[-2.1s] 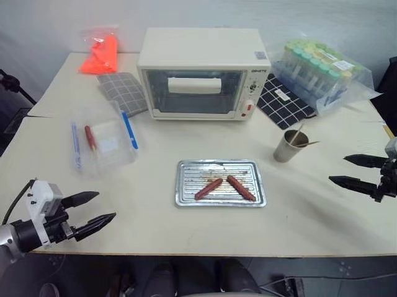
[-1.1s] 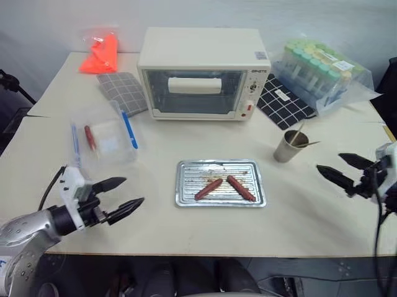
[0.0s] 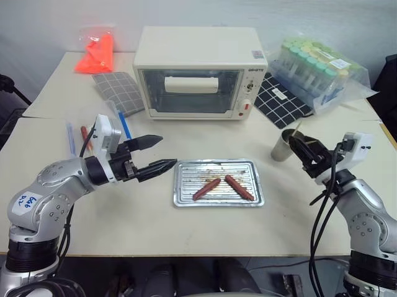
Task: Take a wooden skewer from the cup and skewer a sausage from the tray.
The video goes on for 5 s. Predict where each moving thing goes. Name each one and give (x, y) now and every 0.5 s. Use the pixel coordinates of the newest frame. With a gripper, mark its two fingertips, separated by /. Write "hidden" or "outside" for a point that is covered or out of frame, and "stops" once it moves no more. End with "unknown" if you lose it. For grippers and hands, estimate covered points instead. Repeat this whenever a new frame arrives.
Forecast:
wooden skewer: (297, 145) (287, 147) (308, 126) (292, 107) (238, 111) (238, 114) (238, 111) (226, 108) (203, 121) (174, 150) (175, 148)
metal cup: (287, 145) (275, 149) (275, 139) stops
second wooden skewer: (290, 139) (277, 149) (272, 131) (273, 130) stops
left gripper: (163, 138)/(177, 160) (164, 134)/(179, 158) (177, 135)/(189, 161) (199, 124)/(210, 156) (220, 106)/(232, 142) (220, 107)/(228, 124) (226, 112)/(230, 123) (213, 112)/(215, 117) (189, 124)/(190, 128) (162, 149)/(163, 155) (163, 147)/(163, 152)
right gripper: (300, 135)/(290, 137) (302, 130)/(299, 132) (326, 103)/(323, 106) (316, 73)/(313, 76) (267, 73)/(263, 76) (265, 79)/(261, 82) (266, 75)/(262, 78) (278, 92)/(271, 95) (276, 126)/(266, 133) (249, 175)/(239, 191) (246, 178)/(238, 192)

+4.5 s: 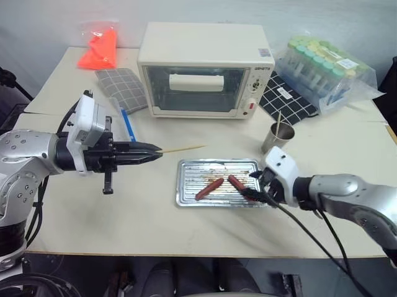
wooden skewer: (174, 150) (175, 148) (175, 145) (175, 144) (177, 152) (188, 163) (201, 165) (203, 162) (197, 164) (197, 165) (200, 163)
red sausage: (242, 188) (240, 188) (239, 187) (240, 185) (254, 176) (259, 172) (252, 171) (253, 169) (252, 170) stops
left gripper: (162, 149)/(163, 155) (163, 147)/(163, 152) (163, 145)/(164, 150) (163, 144)/(164, 148) (164, 150)/(164, 155) (173, 159)/(172, 164) (184, 160)/(182, 165) (186, 157)/(185, 162) (183, 159)/(181, 164) (184, 159)/(182, 164) (188, 157)/(186, 163)
right gripper: (249, 175)/(239, 191) (246, 178)/(238, 192) (243, 181)/(236, 193) (244, 182)/(238, 191) (258, 173)/(255, 182) (263, 167)/(263, 179) (255, 166)/(255, 179) (255, 165)/(254, 177) stops

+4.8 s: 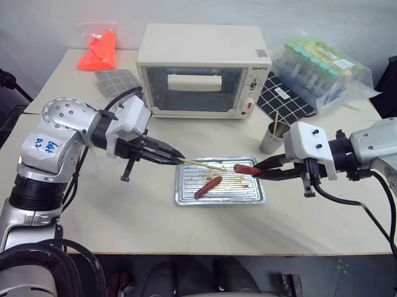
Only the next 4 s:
wooden skewer: (197, 163) (205, 162) (213, 161) (221, 158) (227, 157) (227, 155) (210, 151) (124, 132) (89, 124)
red sausage: (250, 171) (249, 169) (248, 167) (249, 161) (250, 159) (247, 156) (229, 147) (135, 116) (94, 109)
left gripper: (185, 158)/(183, 163) (192, 156)/(190, 162) (200, 155)/(198, 160) (209, 153)/(208, 158) (215, 153)/(215, 159) (215, 152)/(216, 157) (198, 151)/(198, 155) (115, 141)/(119, 143) (84, 133)/(88, 134)
right gripper: (253, 166)/(252, 177) (251, 164)/(251, 174) (249, 162)/(249, 171) (250, 156)/(250, 165) (251, 154)/(251, 163) (252, 150)/(252, 160) (252, 134)/(250, 151) (258, 108)/(251, 135) (251, 89)/(246, 120)

